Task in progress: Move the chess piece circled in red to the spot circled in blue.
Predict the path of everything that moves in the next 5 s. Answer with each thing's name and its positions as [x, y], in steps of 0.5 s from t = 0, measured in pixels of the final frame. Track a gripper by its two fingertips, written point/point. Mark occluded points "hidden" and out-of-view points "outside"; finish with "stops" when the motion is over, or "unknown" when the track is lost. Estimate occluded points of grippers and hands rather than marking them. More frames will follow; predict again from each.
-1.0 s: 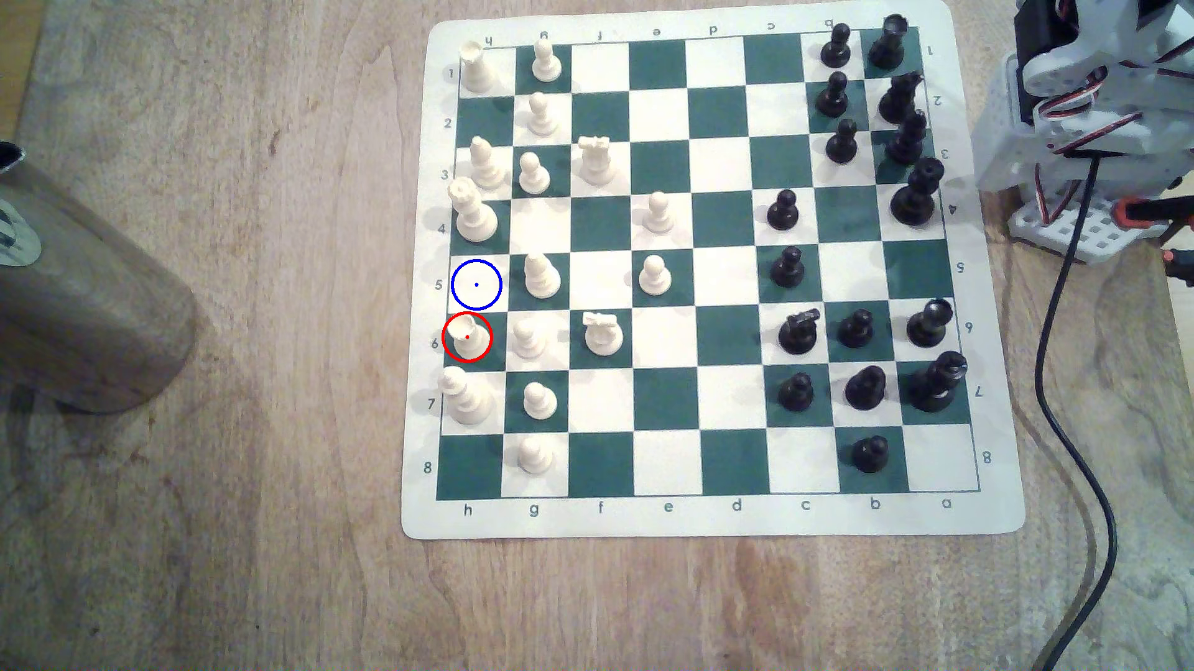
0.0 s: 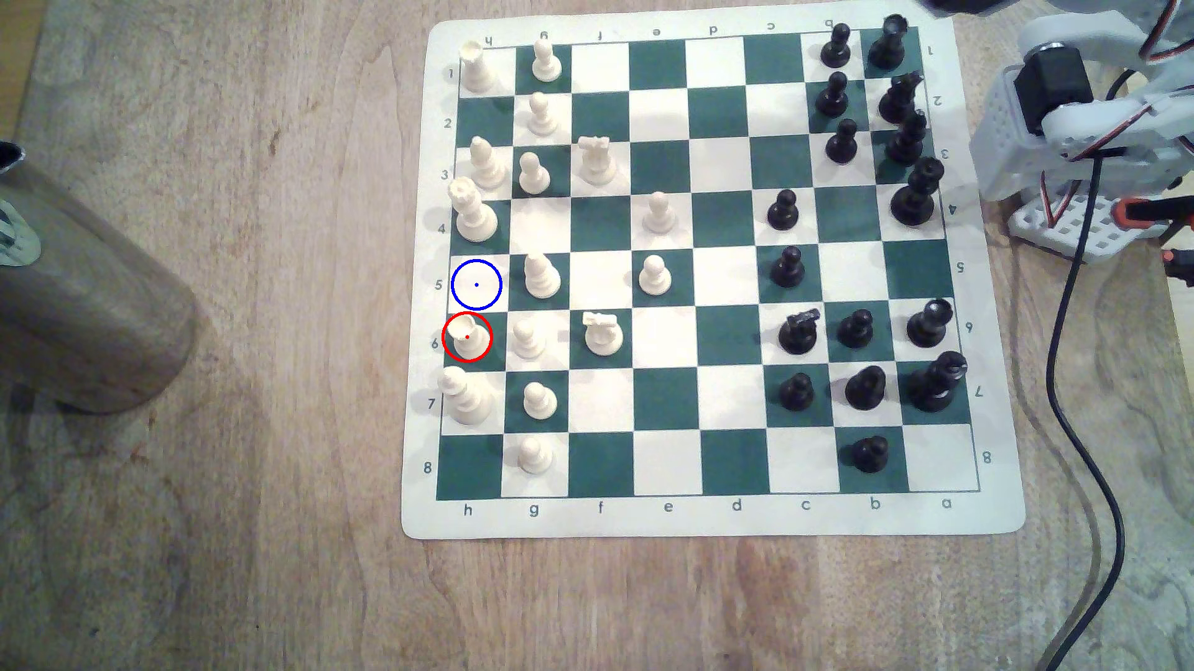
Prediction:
white rook: [468, 337] [468, 337] [468, 337] [468, 337] [468, 337] [468, 337] [464, 331] [458, 320] [451, 310] [468, 285] [476, 273]
gripper: outside [613, 111]/[616, 119] [566, 184]/[582, 223] [503, 227]/[515, 262] [471, 288]/[480, 317] [459, 309]/[469, 338] [453, 323]/[462, 353] [450, 331]/[455, 347] [442, 325]/[447, 339] [457, 287]/[461, 301] [459, 266]/[463, 279]

